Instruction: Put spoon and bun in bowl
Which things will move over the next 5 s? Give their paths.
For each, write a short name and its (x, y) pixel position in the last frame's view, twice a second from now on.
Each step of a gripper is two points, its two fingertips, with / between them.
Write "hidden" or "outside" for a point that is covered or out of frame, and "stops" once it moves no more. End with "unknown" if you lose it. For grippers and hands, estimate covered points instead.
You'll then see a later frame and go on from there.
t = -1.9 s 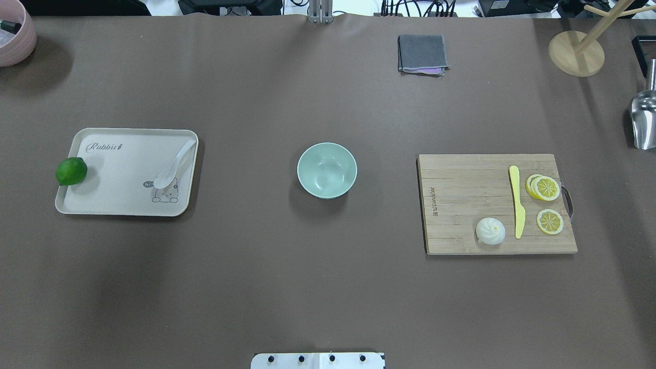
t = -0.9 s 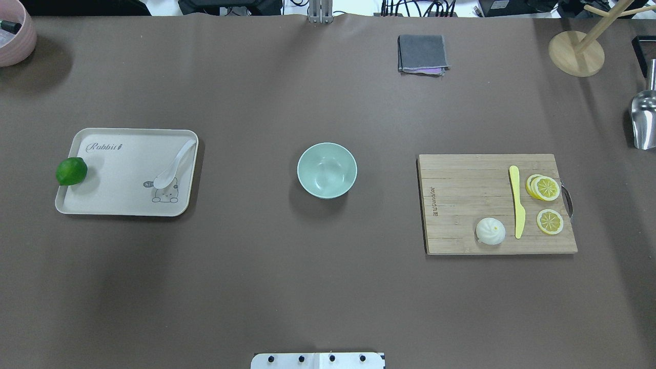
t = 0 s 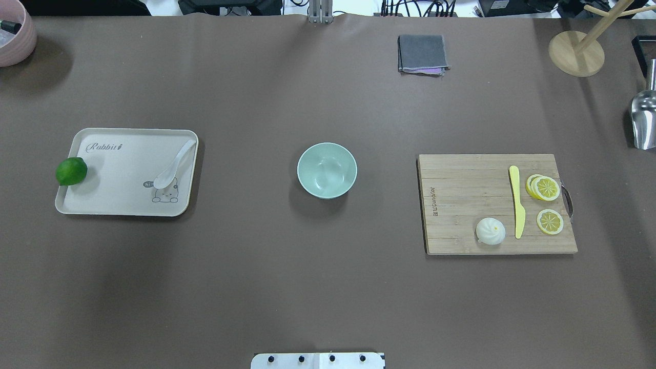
robot's left gripper: outside outside outside (45, 83)/(74, 99) (128, 109)/(157, 124) (157, 131)/(187, 145) (155, 135)/(186, 149) (157, 137)/(186, 150) (164, 142)/(191, 155) (169, 147)/(190, 156) (174, 152)/(191, 160)
robot's right gripper: outside outside outside outside outside outside (648, 163)/outside (610, 174)/(644, 170) (593, 180)/(627, 173) (579, 184)/(613, 177) (561, 190)/(594, 181)

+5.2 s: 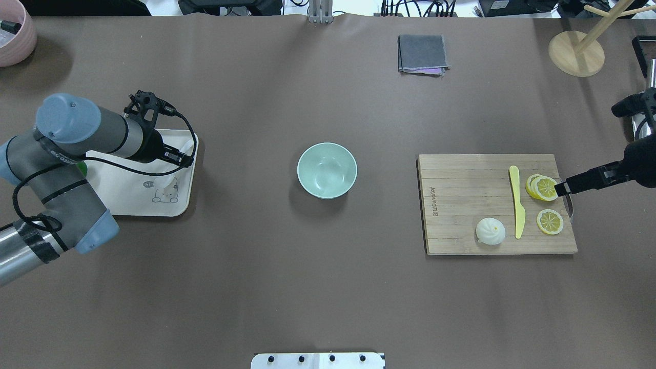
white ceramic spoon: (173, 166) (173, 166) (175, 143) (199, 115) (246, 124) (278, 140) (300, 150) (317, 153) (332, 150) (336, 145) (329, 160)
white steamed bun: (491, 232) (491, 232) (491, 232) (491, 232) (491, 232) (491, 232) (490, 231) (482, 223) (470, 212) (461, 207) (449, 202)
robot's left gripper: (176, 154)/(192, 162) (182, 157)/(188, 160) (177, 131)/(182, 132) (205, 104)/(211, 105) (252, 110)/(258, 110) (281, 132)/(287, 132) (304, 137)/(310, 137) (319, 141)/(325, 141) (334, 138)/(340, 137) (334, 130)/(340, 130) (298, 131)/(325, 130)
robot's right gripper: (557, 190)/(591, 182) (553, 191)/(586, 182) (512, 195)/(549, 192) (475, 216)/(514, 215) (477, 220)/(515, 219) (480, 221)/(504, 220) (484, 222)/(495, 222) (482, 215)/(487, 215) (462, 198)/(466, 198) (460, 196)/(463, 197) (452, 193)/(456, 193)

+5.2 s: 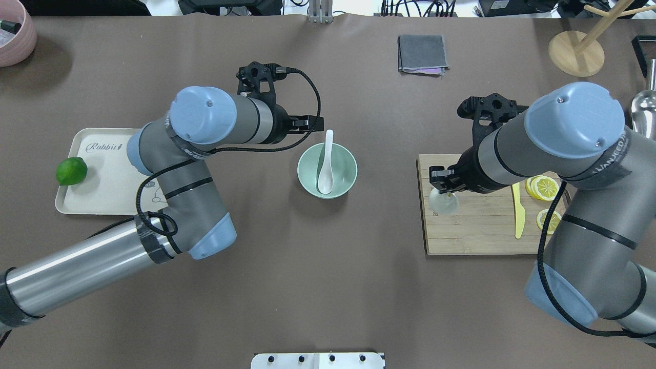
white steamed bun: (444, 200) (385, 176) (337, 162) (322, 169) (326, 177) stops
robot's left gripper: (281, 126)/(315, 125) (169, 94)/(203, 102) (23, 56)/(60, 71) outside/(33, 68) outside/(31, 71) outside/(7, 77) outside outside outside outside outside
robot's right gripper: (441, 188)/(445, 189) (381, 162)/(384, 162) (334, 151)/(338, 151) (319, 155)/(324, 155) (308, 143)/(345, 147) (417, 133)/(458, 132) (542, 99)/(585, 95) outside outside outside outside

